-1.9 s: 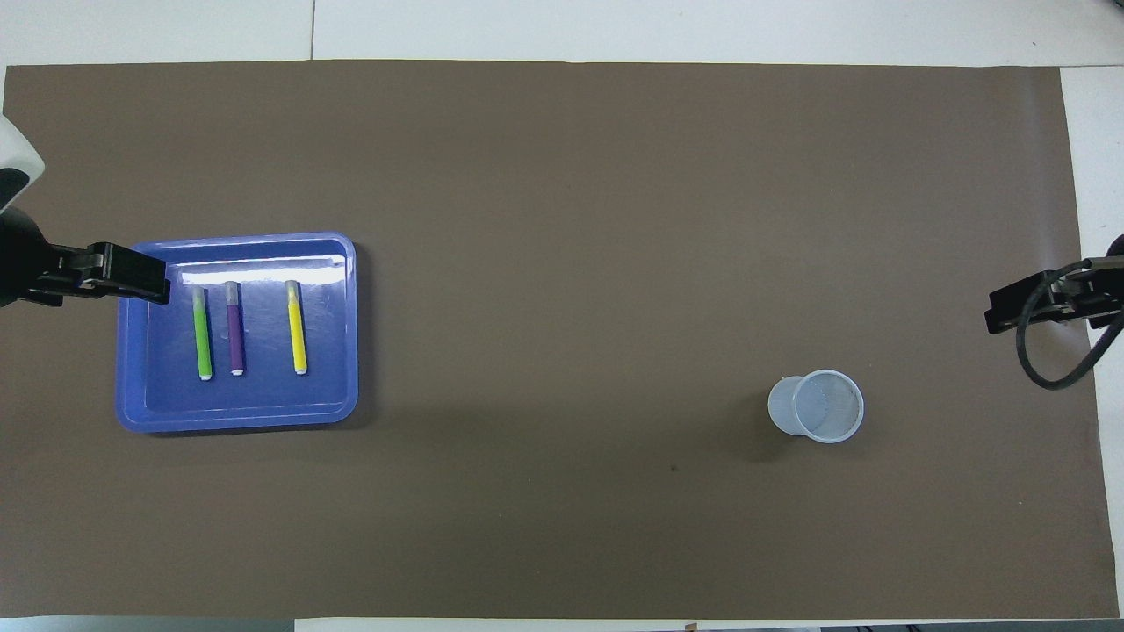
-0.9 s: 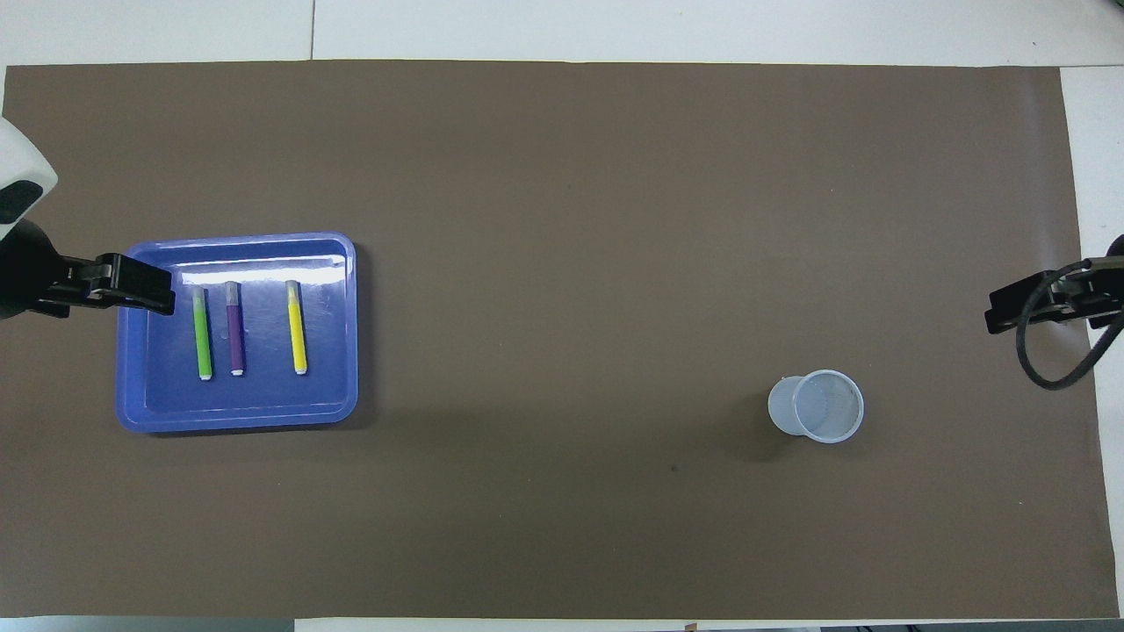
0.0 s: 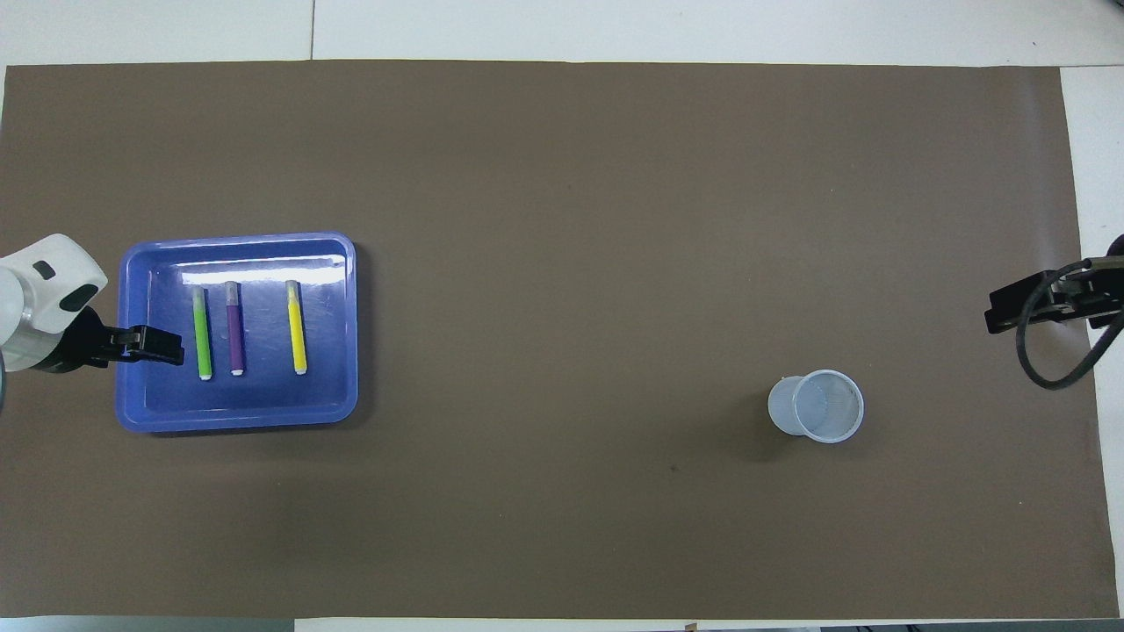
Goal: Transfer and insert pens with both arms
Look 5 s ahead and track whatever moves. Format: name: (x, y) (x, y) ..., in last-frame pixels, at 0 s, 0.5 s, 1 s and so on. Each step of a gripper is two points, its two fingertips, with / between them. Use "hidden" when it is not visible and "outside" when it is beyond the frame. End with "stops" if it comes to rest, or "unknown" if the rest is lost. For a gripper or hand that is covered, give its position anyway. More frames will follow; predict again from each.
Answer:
green pen: (202, 334) (202, 334) (202, 334) (202, 334) (202, 334) (201, 332) (186, 323) (193, 317) (282, 301) (414, 319) (549, 342)
purple pen: (234, 328) (250, 319) (267, 311) (254, 316) (249, 318) (254, 315) (253, 316) (253, 316) (253, 316) (253, 316) hidden
robot's left gripper: (179, 356)/(110, 360) (221, 343)/(168, 345) (220, 329)/(170, 331) (218, 327)/(170, 329) (214, 330)/(186, 331) (206, 327)/(195, 327) (196, 319)/(185, 319) (188, 308)/(176, 309) (284, 285)/(275, 296) (414, 302)/(409, 317) (557, 334)/(556, 350)
robot's right gripper: (1094, 320)/(998, 324) (1094, 320)/(998, 324) (1094, 320)/(998, 324) (1094, 320)/(998, 324) (1094, 320)/(998, 324) (1094, 320)/(998, 324) (1094, 320)/(998, 324) (1112, 322)/(1014, 324) (1026, 314)/(941, 320) (867, 296)/(812, 258) (710, 321)/(651, 279)

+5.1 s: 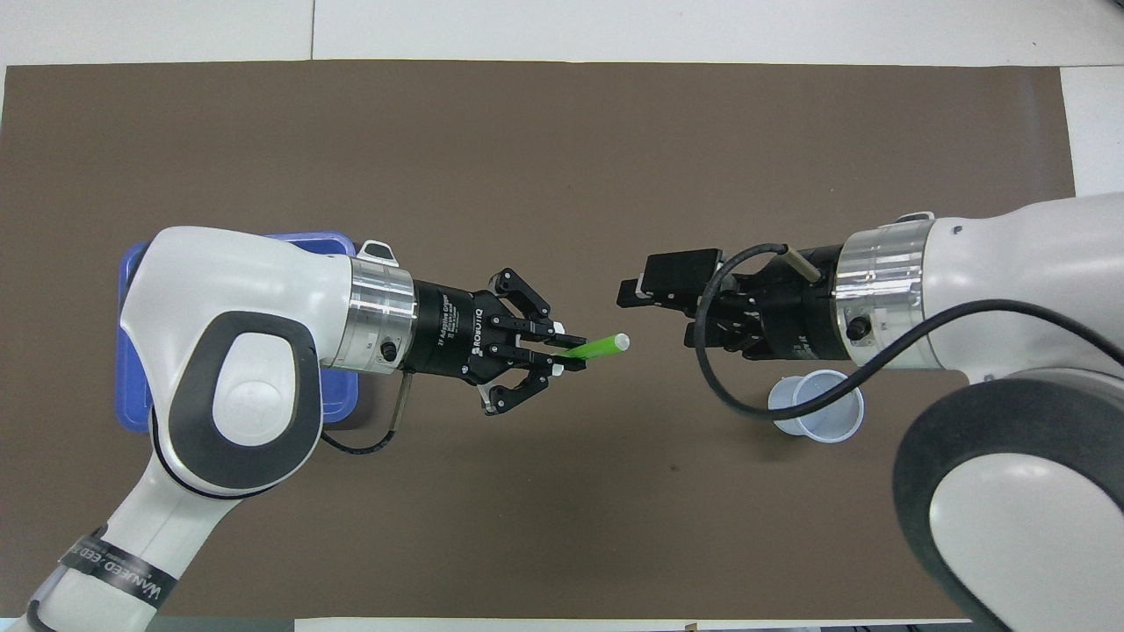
green pen: (588, 349) (609, 351) (608, 344) (607, 343) (606, 340) (606, 336) (606, 333) (607, 332) (616, 339) (685, 346) (803, 335)
robot's left gripper: (583, 345)/(582, 360) (600, 346)/(601, 361) (597, 338)/(598, 353) (596, 336)/(598, 352) (595, 332)/(597, 347) (595, 331)/(597, 346) (594, 327)/(596, 343) (595, 328)/(597, 343) (591, 317)/(595, 343) (562, 277)/(579, 364) (477, 274)/(476, 356)
robot's right gripper: (682, 337)/(621, 300) (674, 351)/(621, 327) (669, 361)/(624, 343) (646, 346)/(605, 330) (639, 345)/(609, 334) (642, 340)/(613, 329) (648, 328)/(618, 317) (637, 325)/(625, 320) (639, 325)/(627, 321) (714, 335)/(701, 334) (865, 308)/(851, 312)

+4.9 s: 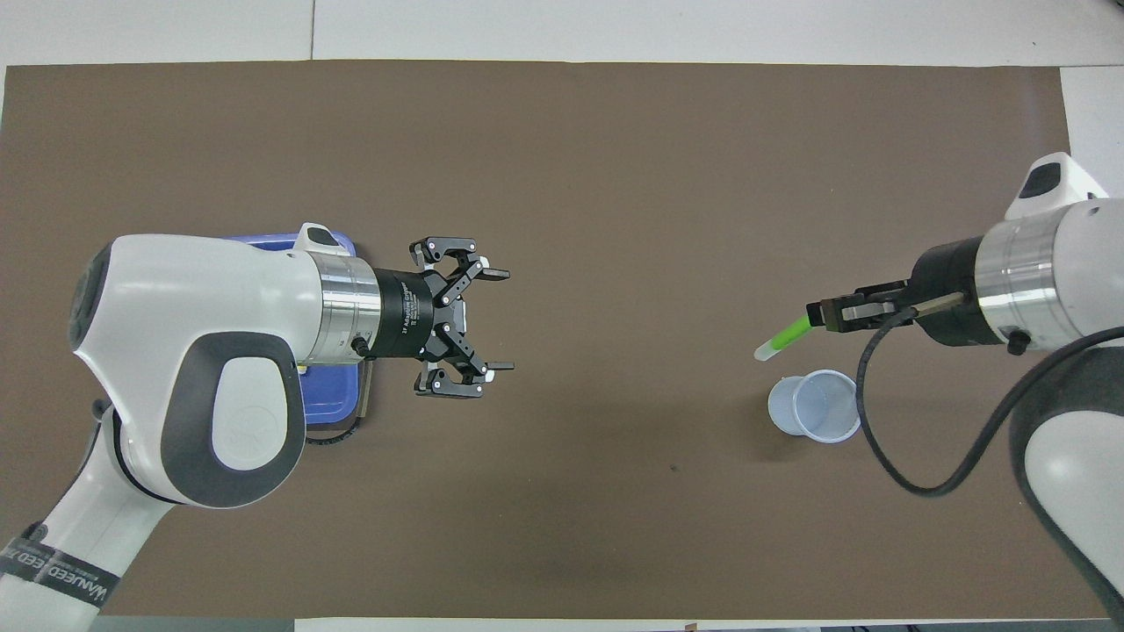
green pen: (789, 335) (841, 336) (838, 373) (835, 385) (822, 401) (811, 405) stops
purple pen: hidden (253, 316) (253, 316) (253, 316) (253, 316) (253, 316) (255, 316) (256, 316) (246, 310) (256, 302) (352, 294)
robot's left gripper: (501, 276)/(507, 359) (398, 277)/(373, 352) (301, 289)/(245, 335) (269, 304)/(203, 314) (265, 314)/(209, 315) (266, 302)/(222, 311) (269, 305)/(234, 313) (260, 312)/(249, 314) (253, 307)/(242, 309) (255, 290)/(244, 296) (351, 282)/(345, 295)
robot's right gripper: (831, 312)/(817, 315) (867, 329)/(855, 334) (863, 353)/(851, 357) (861, 367)/(849, 370) (875, 361)/(840, 369) (873, 316)/(810, 321) (771, 304)/(717, 275) (704, 291)/(662, 238) (621, 299)/(584, 238) (617, 303)/(580, 243) (618, 303)/(579, 251)

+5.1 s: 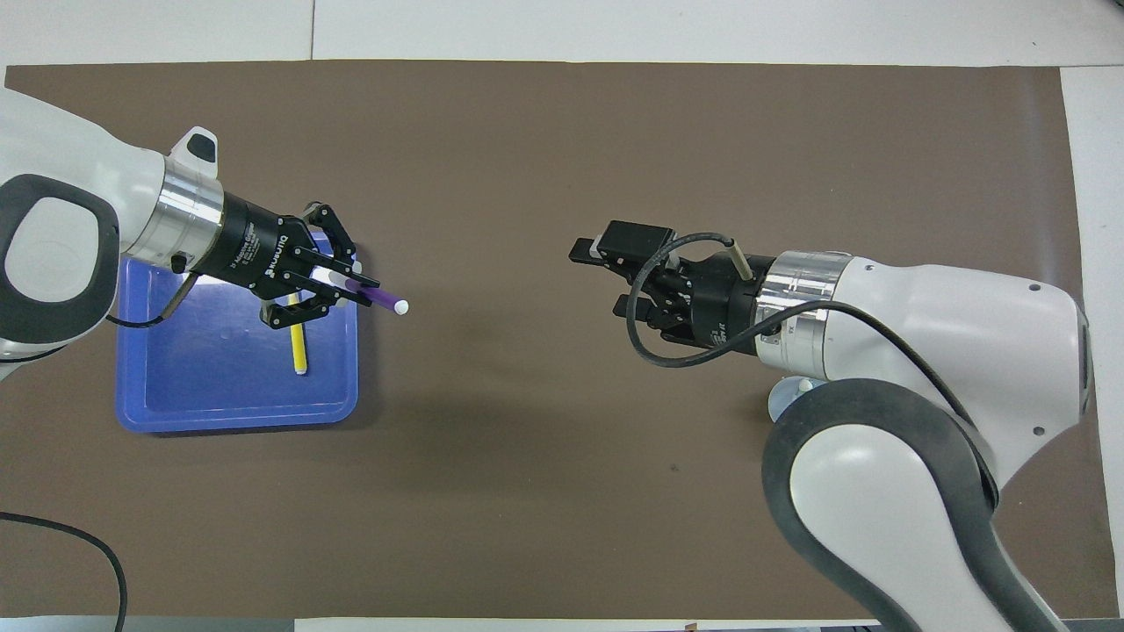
purple pen: (369, 293) (470, 311) (511, 332) (529, 339) (530, 341) (530, 341) (530, 338) (550, 338) (690, 337) (815, 352) (852, 375)
robot's left gripper: (368, 283)/(363, 296) (470, 302)/(467, 316) (514, 328)/(512, 343) (522, 331)/(521, 346) (526, 330)/(525, 345) (526, 330)/(525, 345) (526, 329)/(526, 343) (517, 298)/(517, 343) (430, 278)/(414, 355) (318, 290)/(269, 343) (302, 311)/(239, 322)
robot's right gripper: (617, 303)/(577, 253) (571, 324)/(526, 297) (571, 320)/(527, 299) (565, 323)/(526, 306) (562, 337)/(527, 326) (557, 339)/(530, 331) (555, 335)/(543, 332) (579, 332)/(567, 328) (722, 330)/(709, 328) (863, 331)/(850, 335) (890, 361)/(877, 365)

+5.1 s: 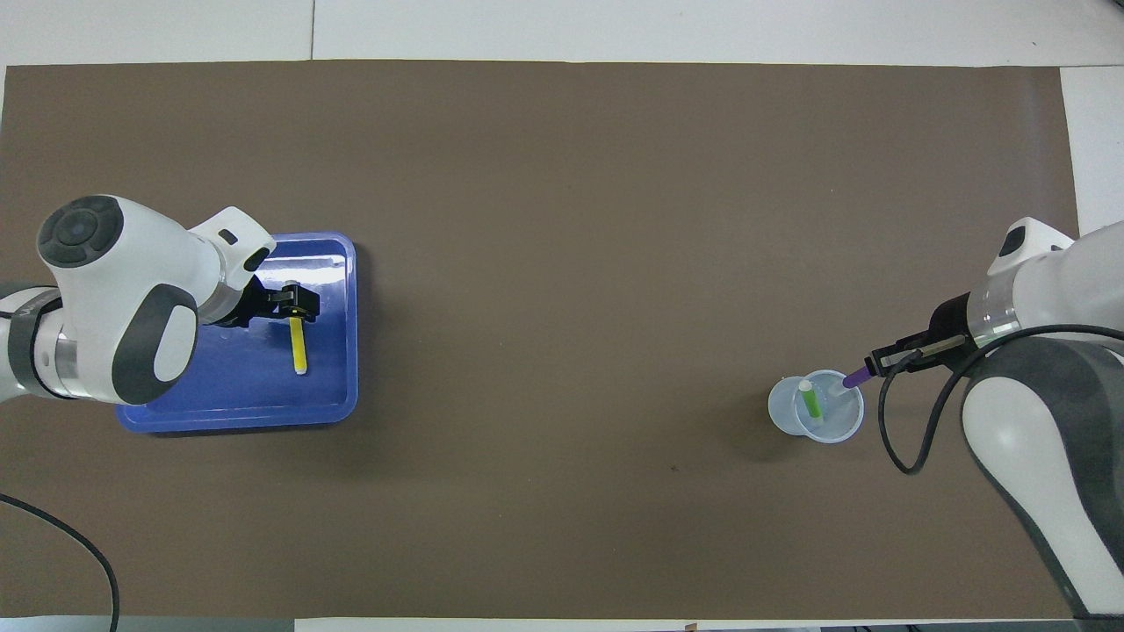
purple pen: (852, 381) (827, 393) (820, 388) (820, 386) (820, 386) (820, 386) (820, 386) hidden hidden hidden hidden
yellow pen: (297, 327) (297, 327) (295, 328) (289, 325) (284, 321) (367, 320) (476, 320) (539, 326) (559, 334) stops
robot's left gripper: (308, 312)/(246, 318) (317, 319)/(269, 319) (301, 314)/(288, 314) (290, 313)/(279, 313) (283, 307)/(272, 309) (351, 290)/(343, 300) (461, 306)/(457, 320) (537, 320)/(534, 334) (545, 325)/(543, 340) stops
robot's right gripper: (885, 363)/(872, 367) (856, 377)/(843, 380) (855, 364)/(822, 370) (825, 334)/(770, 325) (748, 316)/(704, 280) (723, 304)/(687, 258) (667, 304)/(625, 262) (624, 328)/(574, 293) (607, 348)/(557, 324) (601, 345)/(564, 329) (594, 341)/(570, 330)

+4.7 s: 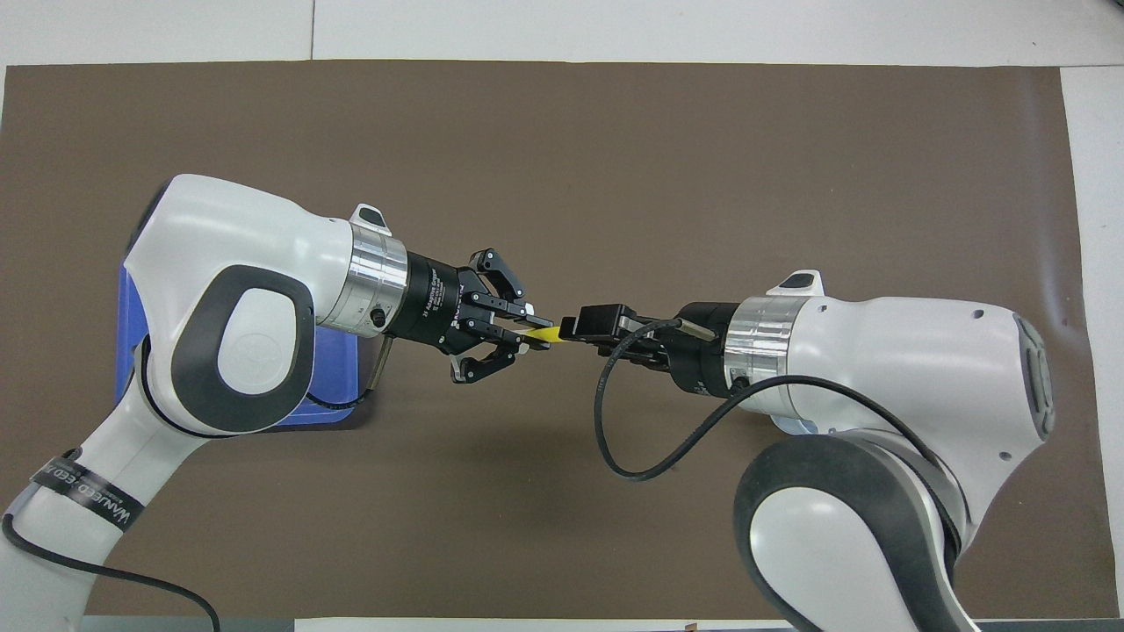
yellow pen: (559, 334) (560, 331) (561, 329) (567, 328) (653, 343) (802, 371) (849, 391) (831, 400) stops
robot's left gripper: (545, 325)/(543, 340) (547, 326)/(545, 341) (546, 321)/(544, 336) (550, 319)/(549, 334) (511, 271)/(502, 338) (487, 249)/(468, 328) (486, 246)/(465, 325) (417, 228)/(387, 300) (283, 256)/(218, 301) (185, 305)/(90, 309) (168, 322)/(72, 314)
robot's right gripper: (601, 344)/(566, 328) (594, 340)/(572, 330) (597, 334)/(580, 326) (598, 329)/(588, 324) (672, 336)/(662, 332) (846, 356)/(833, 359) (885, 373)/(872, 377) (858, 385)/(844, 391) (912, 350)/(846, 374) (1046, 336)/(957, 359) (1116, 311)/(1018, 325)

